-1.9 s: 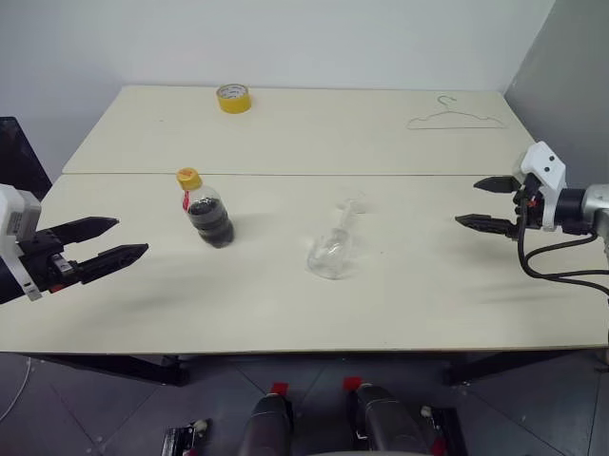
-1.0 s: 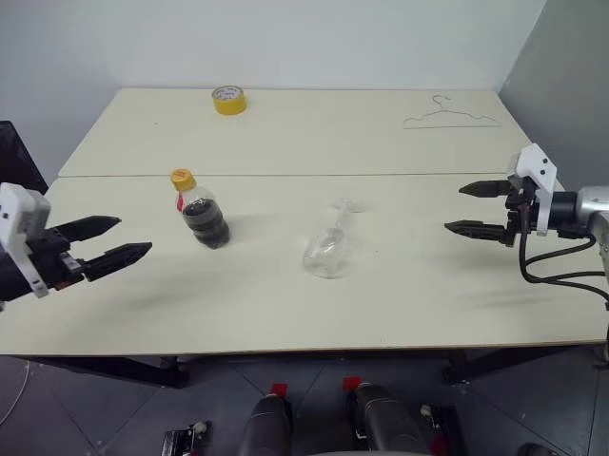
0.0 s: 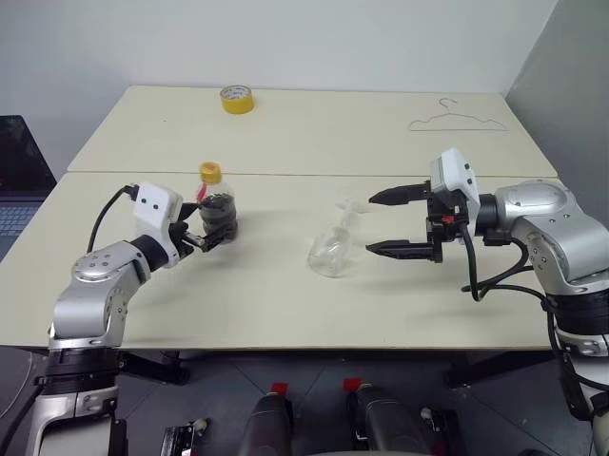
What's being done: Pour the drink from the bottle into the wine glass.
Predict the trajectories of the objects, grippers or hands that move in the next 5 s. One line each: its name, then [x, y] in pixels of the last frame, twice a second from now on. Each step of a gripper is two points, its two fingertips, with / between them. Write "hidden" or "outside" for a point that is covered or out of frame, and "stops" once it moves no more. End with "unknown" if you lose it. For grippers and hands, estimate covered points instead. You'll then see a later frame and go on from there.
plastic bottle of dark drink: [217, 207] [212, 209] [209, 210] [210, 210] [218, 211] [247, 218] [309, 231] [310, 231] [308, 235] [303, 237] [304, 237]
yellow bottle cap: [210, 172] [198, 174] [193, 175] [195, 175] [205, 177] [239, 185] [307, 198] [308, 198] [306, 202] [299, 204] [301, 204]
clear wine glass: [336, 238] [336, 238] [336, 238] [336, 238] [336, 238] [339, 239] [355, 242] [363, 244] stops
left gripper: [200, 204]/[233, 225] [190, 206]/[222, 224] [192, 202]/[228, 215] [199, 201]/[235, 211] [212, 200]/[244, 208] [243, 209]/[271, 219] [304, 224]/[330, 235] [305, 223]/[331, 234] [304, 227]/[331, 237] [300, 231]/[326, 242] [301, 231]/[327, 243]
right gripper: [368, 200]/[365, 247] [369, 198]/[365, 246] [369, 195]/[364, 242] [367, 193]/[361, 240] [357, 194]/[349, 239] [344, 174]/[327, 217] [323, 177]/[294, 207] [306, 186]/[294, 199] [302, 191]/[293, 206] [294, 192]/[289, 213] [307, 186]/[293, 221]

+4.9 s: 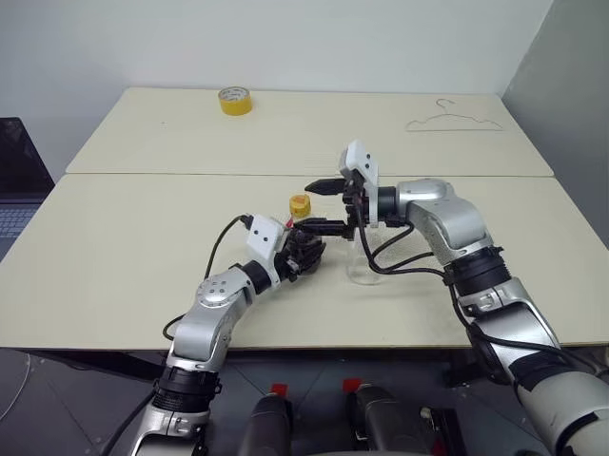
plastic bottle of dark drink: [303, 237] [308, 237] [310, 234] [311, 231] [315, 234] [304, 237] [307, 236] [311, 236] [314, 235] [317, 233] [312, 231]
yellow bottle cap: [300, 204] [306, 203] [309, 200] [310, 198] [314, 201] [299, 206] [304, 205] [308, 205] [313, 203] [319, 200] [314, 197]
right gripper: [304, 188]/[293, 225] [319, 178]/[294, 206] [317, 184]/[297, 201] [315, 187]/[300, 198] [313, 192]/[304, 206] [293, 194]/[291, 211] [297, 181]/[283, 203] [301, 168]/[275, 196] [307, 167]/[275, 192] [318, 171]/[286, 190] [328, 174]/[298, 192]

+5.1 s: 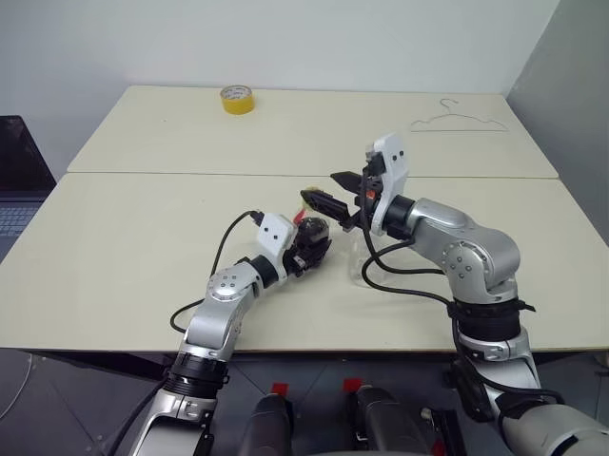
plastic bottle of dark drink: [311, 231] [310, 231] [308, 233] [308, 233] [308, 233] [308, 233] [308, 233] [308, 233] [308, 233] [308, 233] [225, 205]
yellow bottle cap: [312, 197] [311, 198] [307, 200] [307, 200] [307, 200] [306, 200] [308, 200] [309, 199] [319, 196] [339, 218] [342, 222]
left gripper: [306, 227]/[332, 239] [305, 228]/[331, 240] [304, 230]/[329, 242] [304, 230]/[329, 242] [304, 230]/[329, 242] [304, 230]/[329, 242] [304, 230]/[329, 242] [304, 230]/[329, 242] [304, 230]/[329, 242] [304, 230]/[329, 242] [218, 203]/[250, 210]
right gripper: [330, 175]/[301, 192] [305, 174]/[274, 187] [310, 181]/[277, 187] [309, 184]/[277, 192] [308, 186]/[276, 197] [307, 188]/[275, 200] [311, 185]/[279, 196] [319, 186]/[287, 199] [317, 181]/[298, 190] [326, 177]/[318, 181] [361, 164]/[355, 166]

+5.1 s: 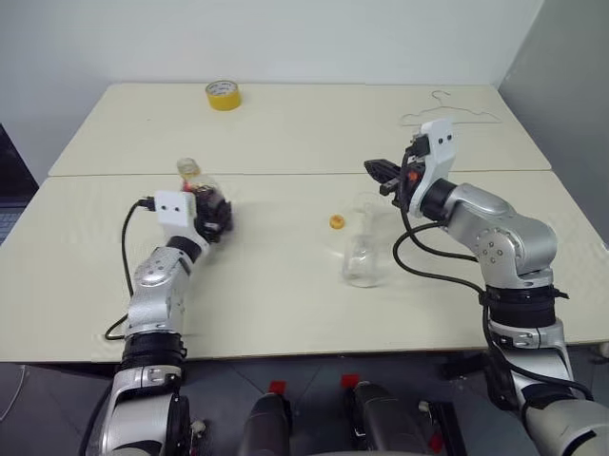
plastic bottle of dark drink: [204, 199] [167, 201] [163, 203] [161, 204] [162, 204] [165, 204] stops
clear wine glass: [366, 247] [366, 247] [366, 247] [366, 247] [366, 247] [366, 247] [363, 247] [349, 237] [331, 219] [318, 207] [314, 204]
left gripper: [196, 197]/[230, 202] [161, 205]/[197, 208] [149, 214]/[189, 217] [136, 225]/[181, 229] [171, 256]/[207, 273] [273, 257]/[298, 288] [279, 258]/[304, 288] [277, 256]/[302, 288] [274, 255]/[300, 285] [270, 250]/[297, 279] [266, 248]/[293, 276]
right gripper: [369, 161]/[364, 162] [355, 173]/[349, 176] [359, 187]/[354, 190] [364, 204]/[361, 208] [382, 200]/[383, 219] [372, 199]/[382, 237] [356, 211]/[369, 235] [355, 217]/[360, 227] [346, 215]/[345, 222] [325, 217]/[320, 222] [318, 222]/[309, 226]

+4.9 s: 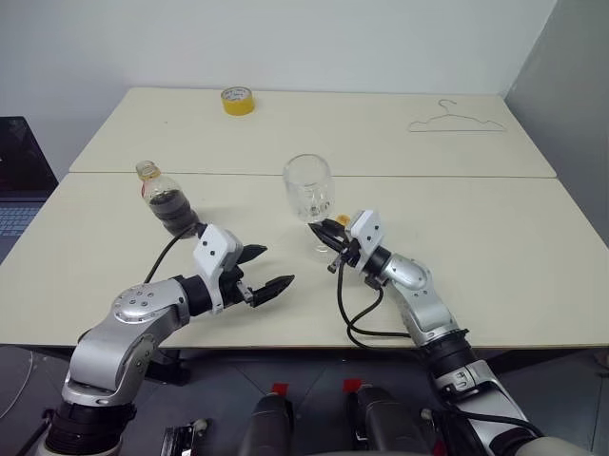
clear wine glass: [313, 202] [317, 212] [327, 213] [330, 213] [327, 216] stops
left gripper: [266, 247]/[294, 276] [264, 250]/[291, 278] [261, 250]/[289, 278] [255, 246]/[283, 273] [213, 236]/[245, 259] [133, 249]/[172, 264] [110, 228]/[156, 236] [129, 211]/[172, 221] [149, 197]/[187, 208] [154, 195]/[188, 205] [158, 194]/[190, 201]
right gripper: [317, 220]/[308, 224] [320, 230]/[311, 233] [327, 231]/[308, 249] [336, 229]/[311, 257] [375, 224]/[355, 256] [422, 180]/[415, 226] [380, 151]/[386, 211] [367, 163]/[378, 226] [356, 173]/[372, 237] stops

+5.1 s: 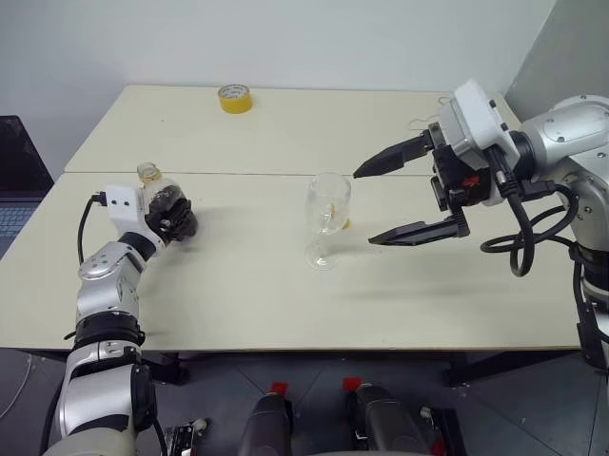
plastic bottle of dark drink: [168, 202] [197, 186] [233, 165] [269, 144] [291, 154] [300, 157] [304, 158] [301, 159] [297, 152] [296, 147] [294, 142]
left gripper: [159, 194]/[190, 200] [189, 177]/[217, 187] [226, 157]/[251, 171] [264, 136]/[285, 155] [287, 141]/[301, 165] [296, 142]/[307, 170] [296, 141]/[304, 170] [297, 140]/[301, 169] [299, 133]/[296, 162] [301, 129]/[294, 158] [303, 124]/[292, 154]
right gripper: [353, 176]/[368, 240] [366, 174]/[374, 235] [383, 173]/[381, 228] [400, 171]/[388, 221] [391, 181]/[379, 230] [388, 183]/[375, 231] [402, 181]/[384, 222] [408, 180]/[389, 221] stops

